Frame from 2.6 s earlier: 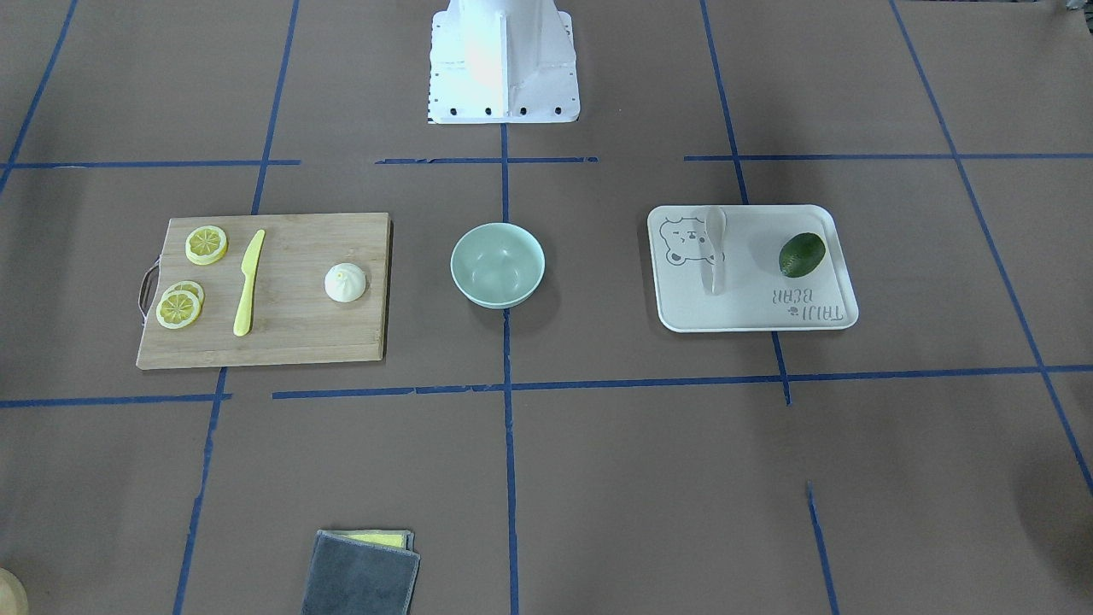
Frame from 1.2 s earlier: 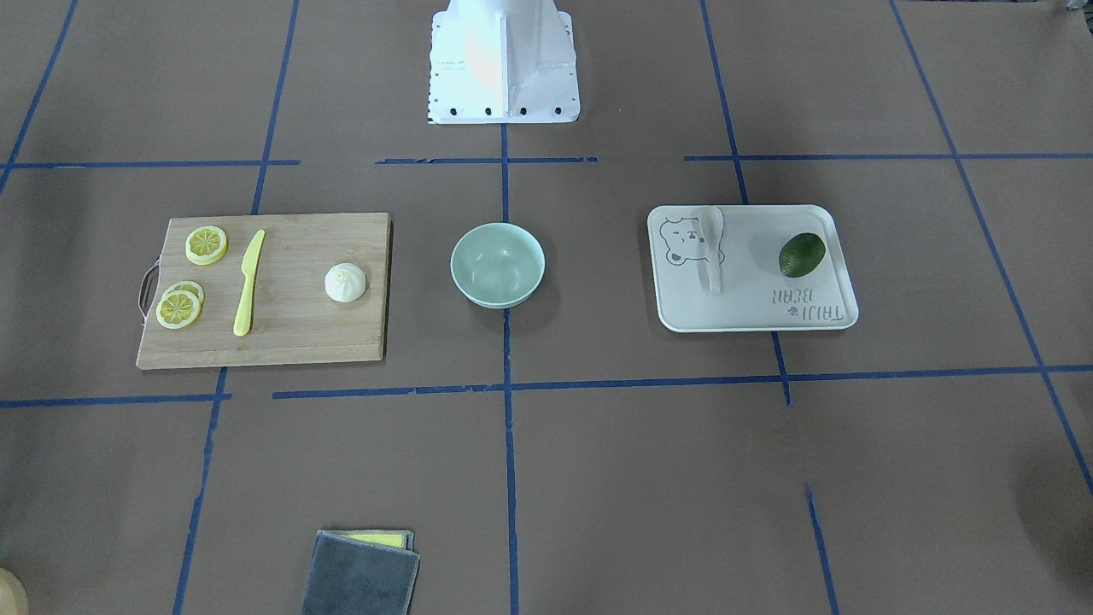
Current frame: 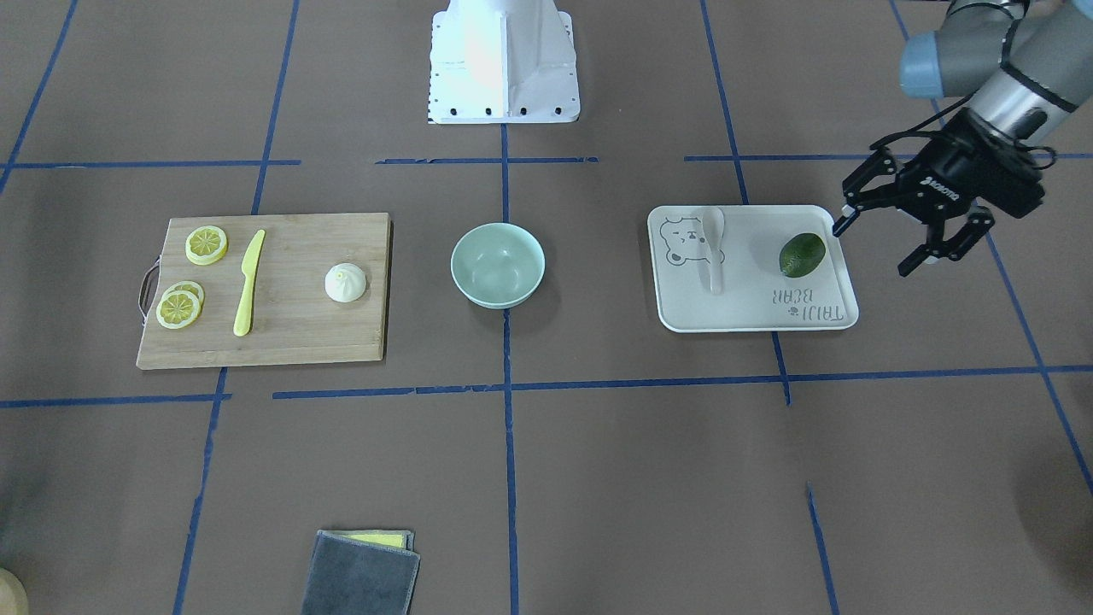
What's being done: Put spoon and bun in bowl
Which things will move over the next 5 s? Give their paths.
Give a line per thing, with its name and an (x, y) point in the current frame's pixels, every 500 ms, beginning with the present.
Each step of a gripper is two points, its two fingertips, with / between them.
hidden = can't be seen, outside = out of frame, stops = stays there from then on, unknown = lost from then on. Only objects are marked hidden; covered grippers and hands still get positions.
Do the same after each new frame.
white spoon: (714, 248) (714, 248) (714, 248) (714, 248) (714, 248) (714, 248) (714, 248) (632, 257) (587, 259) (546, 261) (520, 267)
robot's left gripper: (899, 273)/(837, 237) (812, 280)/(753, 265) (752, 267)/(702, 258) (738, 270)/(699, 265) (730, 271)/(700, 267) (722, 271)/(706, 269) (714, 267)/(703, 266) (642, 266)/(632, 268) (539, 257)/(530, 261) (522, 253)/(513, 257) (535, 271)/(525, 275)

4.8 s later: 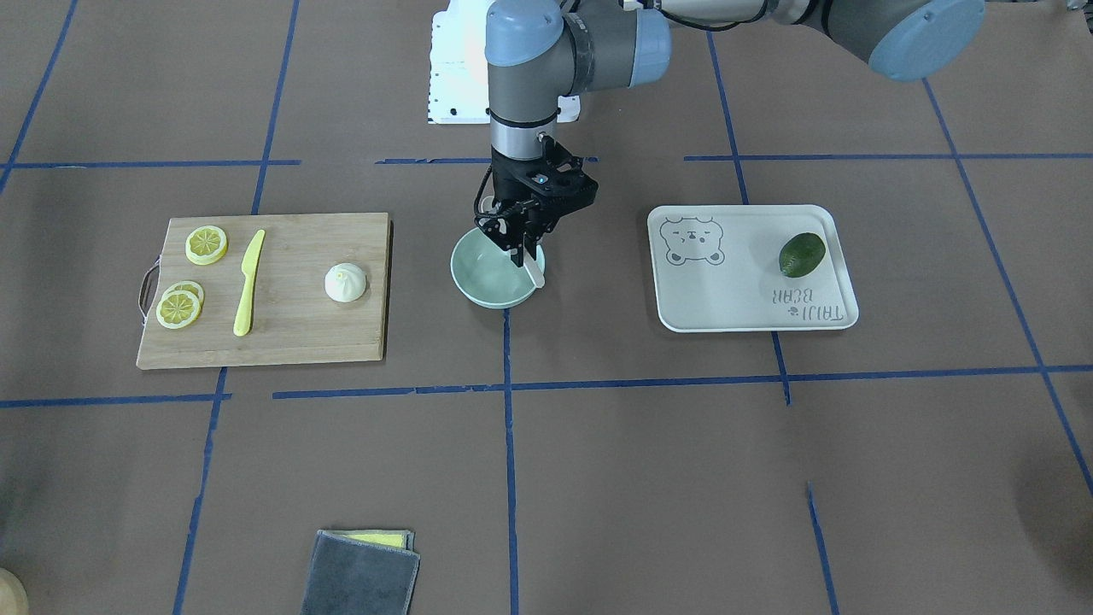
white spoon: (523, 261) (517, 275) stops
robot's left gripper: (528, 261)/(518, 265) (538, 279)/(528, 283) (555, 266)/(505, 279) (650, 259)/(581, 252) (898, 292)/(816, 269) outside/(1019, 247) outside outside stops
robot's right gripper: outside outside outside outside outside (99, 268)/(16, 305) (247, 268)/(168, 296) (334, 266)/(266, 286) (353, 271)/(302, 284) (365, 266)/(324, 276) (362, 267)/(338, 274)

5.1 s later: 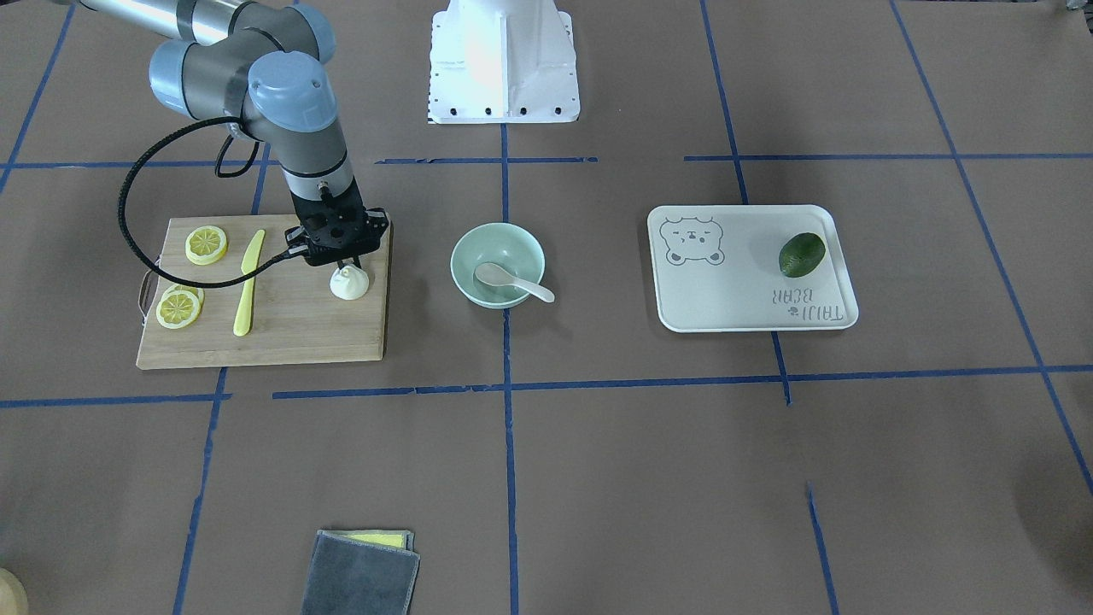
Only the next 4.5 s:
white bun: (348, 282) (406, 271) (435, 271) (460, 273) (475, 273) stops
robot's right gripper: (361, 268)/(343, 273) (411, 259)/(405, 260) (481, 248)/(476, 249) (504, 244)/(467, 251) (451, 268)/(381, 286) (193, 325)/(103, 363) outside outside outside outside

